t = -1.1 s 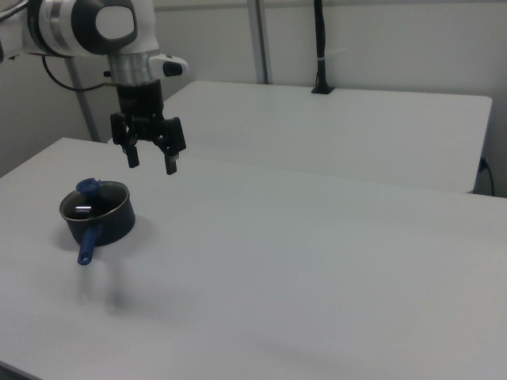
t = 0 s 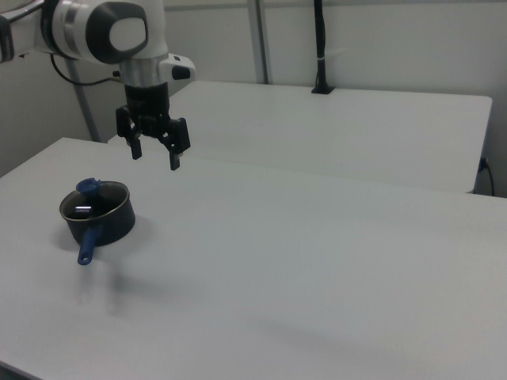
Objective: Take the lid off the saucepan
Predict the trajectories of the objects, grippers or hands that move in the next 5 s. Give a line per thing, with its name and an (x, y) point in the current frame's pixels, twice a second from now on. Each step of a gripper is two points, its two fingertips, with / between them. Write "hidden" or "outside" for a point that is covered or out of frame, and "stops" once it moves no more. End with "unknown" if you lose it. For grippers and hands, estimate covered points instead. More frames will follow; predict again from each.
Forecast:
glass lid with blue knob: (94, 199) (94, 199) (94, 199) (94, 199) (94, 199) (94, 199) (94, 199) (98, 197) (133, 195) (158, 209) (170, 244)
gripper: (173, 168)/(138, 158) (147, 169)/(113, 162) (106, 180)/(77, 173) (100, 185)/(74, 178) (103, 187)/(77, 180) (102, 188)/(80, 183) (99, 188)/(81, 185) (96, 183)/(77, 179) (120, 175)/(102, 171) (181, 199)/(161, 195) (186, 233)/(163, 229)

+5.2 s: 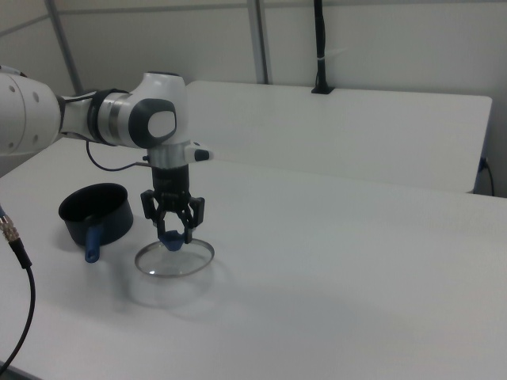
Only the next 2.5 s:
glass lid with blue knob: (174, 256) (180, 270) (185, 279) stops
gripper: (186, 242)/(162, 238) (194, 259)/(169, 256) (195, 266)/(170, 263) (195, 270)/(170, 267) (201, 260)/(165, 256) (192, 187)/(157, 182)

